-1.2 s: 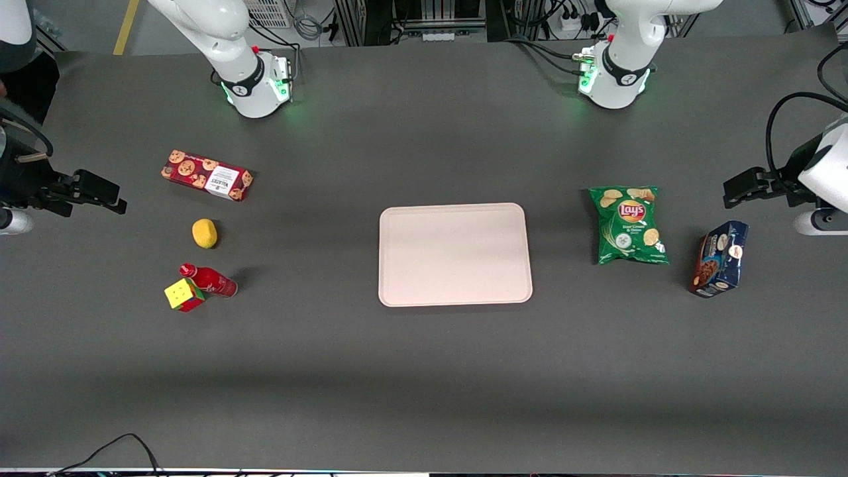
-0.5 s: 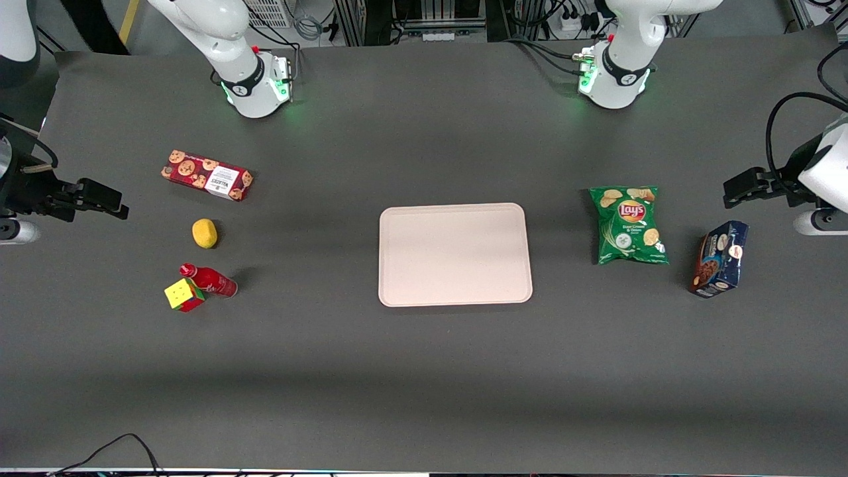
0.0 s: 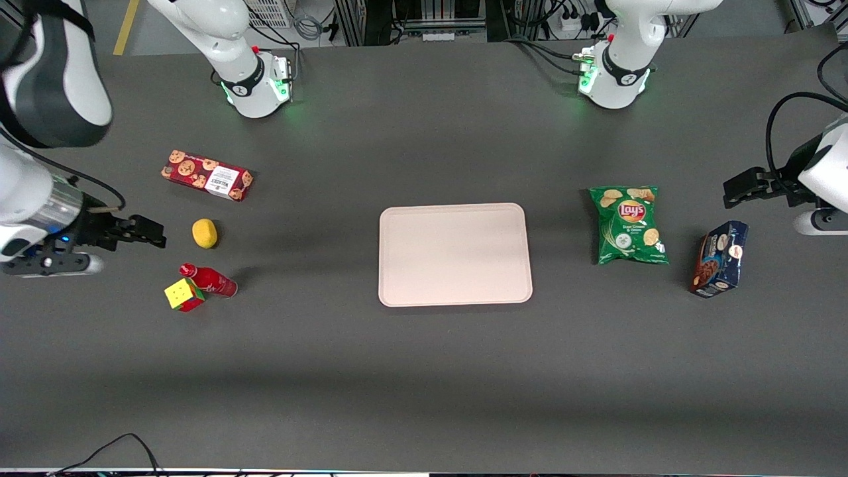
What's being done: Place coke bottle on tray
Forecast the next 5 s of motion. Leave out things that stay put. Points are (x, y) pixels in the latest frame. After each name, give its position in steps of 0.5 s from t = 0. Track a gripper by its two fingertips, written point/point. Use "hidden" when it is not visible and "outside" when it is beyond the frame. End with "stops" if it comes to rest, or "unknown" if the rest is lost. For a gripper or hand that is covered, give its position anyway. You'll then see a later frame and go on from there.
red coke bottle: (212, 281) (212, 281) (212, 281) (212, 281) (212, 281) (212, 281) (190, 267) (227, 252) (286, 239) (326, 241) (363, 246)
gripper: (118, 247)/(163, 245) (159, 264)/(199, 260) (162, 271)/(201, 265) (170, 277)/(207, 271) (175, 278)/(208, 273) (188, 279)/(202, 276) (166, 268)/(182, 265) (156, 240)/(174, 236) (254, 223)/(272, 221) (340, 233)/(358, 232) (378, 243)/(394, 243)

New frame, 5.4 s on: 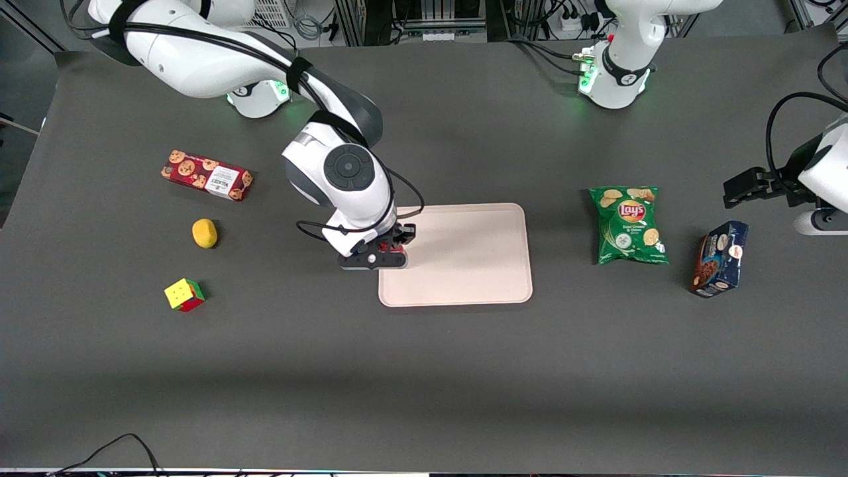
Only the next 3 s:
gripper: (382, 245)/(397, 245) (383, 244)/(397, 244) (381, 246)/(397, 247) (365, 250)/(404, 253) (282, 269)/(323, 276) (198, 265)/(242, 269) (121, 236)/(167, 238)

